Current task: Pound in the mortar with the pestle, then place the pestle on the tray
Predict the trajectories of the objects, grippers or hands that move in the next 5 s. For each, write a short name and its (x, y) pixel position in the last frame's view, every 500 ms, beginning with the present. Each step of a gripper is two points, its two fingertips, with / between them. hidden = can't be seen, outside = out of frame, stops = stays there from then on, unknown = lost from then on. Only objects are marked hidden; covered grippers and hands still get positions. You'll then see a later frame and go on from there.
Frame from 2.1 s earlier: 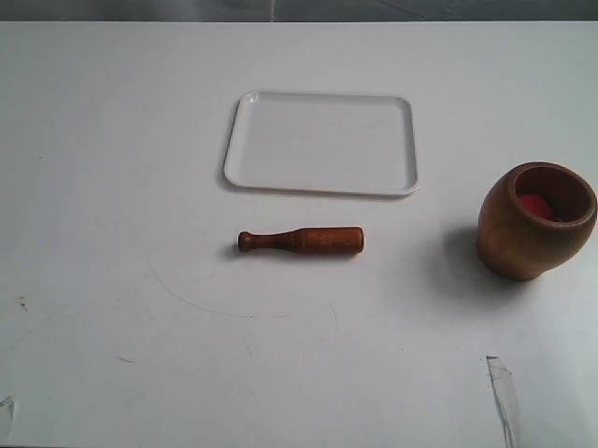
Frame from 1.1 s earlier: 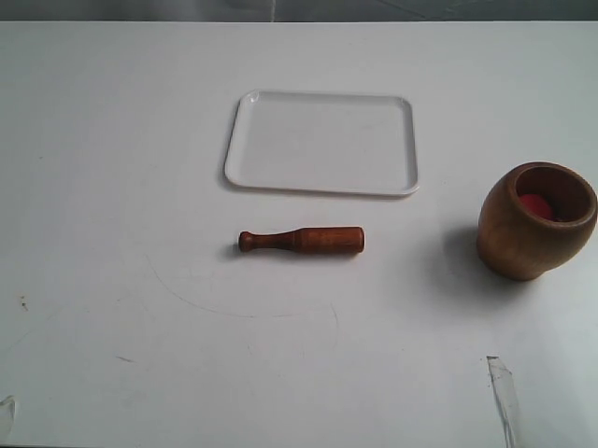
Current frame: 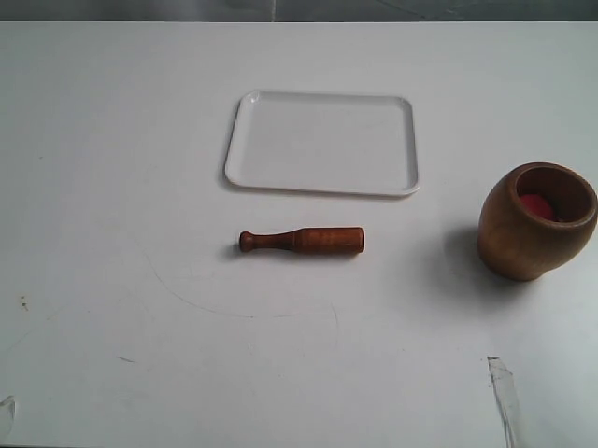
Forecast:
brown wooden pestle: (303, 241) (303, 241) (303, 241) (303, 241) (303, 241) (303, 240) (302, 238) (286, 198) (373, 50) (500, 93) (578, 161)
robot's right gripper: outside outside outside (319, 150)/(319, 150) (270, 238)/(271, 208) (264, 265)/(268, 230) (272, 255)/(273, 237) (266, 235)/(269, 218) outside outside outside

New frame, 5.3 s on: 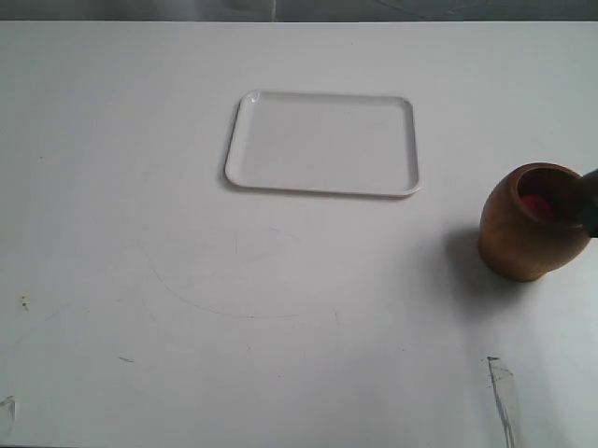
brown wooden pestle: (587, 193) (577, 193) (570, 162) (586, 168) (584, 188) (585, 165) (574, 182) (580, 180) (586, 155) (569, 164) (560, 110)
robot's right gripper: outside (589, 160)/outside (575, 120)/outside outside (580, 177)/outside outside (583, 161)/outside outside outside (560, 156)/(588, 151) (564, 117)/(593, 112)

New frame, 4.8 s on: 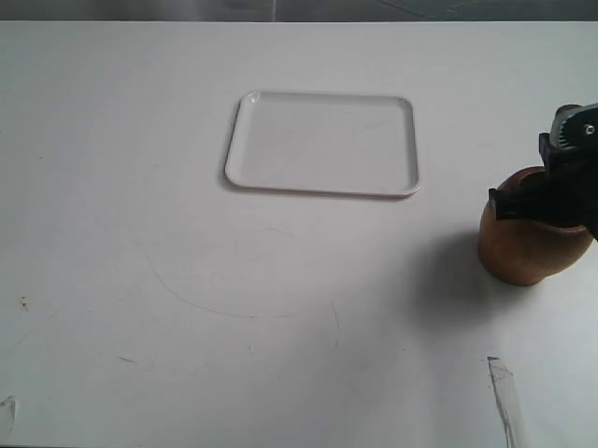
brown wooden pestle: (553, 168) (570, 23) (402, 46) (324, 121) (313, 152) (301, 164) stops
robot's right gripper: (552, 150)/(580, 144) outside (324, 19)/(344, 11) (280, 107)/(295, 101) (285, 136)/(299, 130) (260, 53)/(268, 49) outside (298, 235)/(298, 235) (307, 265)/(307, 265) (590, 84)/(590, 84) outside

